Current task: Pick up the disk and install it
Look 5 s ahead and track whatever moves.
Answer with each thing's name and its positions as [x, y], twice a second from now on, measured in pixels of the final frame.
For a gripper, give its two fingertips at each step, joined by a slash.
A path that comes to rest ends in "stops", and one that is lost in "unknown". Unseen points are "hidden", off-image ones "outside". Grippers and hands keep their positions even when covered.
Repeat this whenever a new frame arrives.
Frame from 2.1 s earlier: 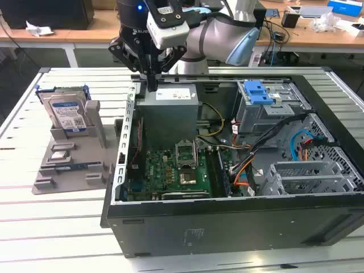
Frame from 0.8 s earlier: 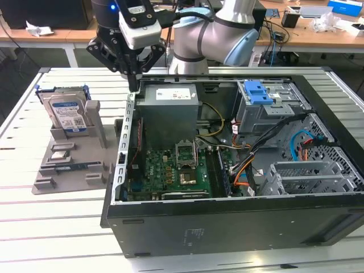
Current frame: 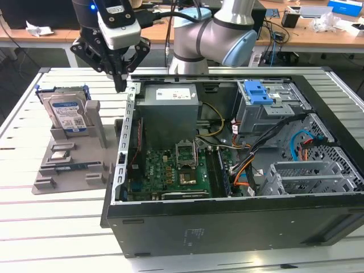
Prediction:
gripper: [122, 90]/[122, 90] [112, 90]/[112, 90] [106, 90]/[105, 90] [98, 90]/[98, 90] [92, 90]/[92, 90] [85, 88]/[85, 88] [78, 85]/[77, 85] [66, 84]/[66, 84] [55, 84]/[55, 84] [48, 84]/[48, 84] [45, 84]/[44, 84]

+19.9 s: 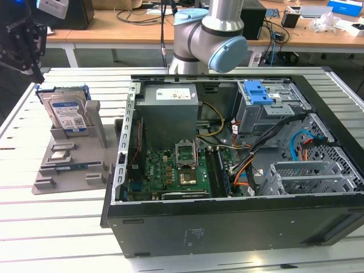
gripper: [39, 83]/[39, 83] [38, 83]/[38, 83] [38, 84]/[38, 84] [38, 84]/[38, 84] [39, 81]/[36, 86] [40, 78]/[34, 89] [44, 77]/[39, 87] [47, 79]/[42, 89] [50, 82]/[46, 92] [53, 84]/[50, 95] [54, 86]/[50, 96]

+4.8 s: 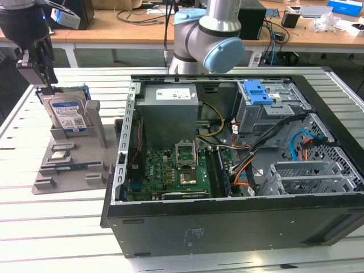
gripper: [54, 85]/[50, 95] [55, 88]/[52, 98] [56, 92]/[53, 102] [59, 98]/[56, 108] [59, 99]/[56, 109] [59, 99]/[57, 109] [59, 101]/[57, 108] stops

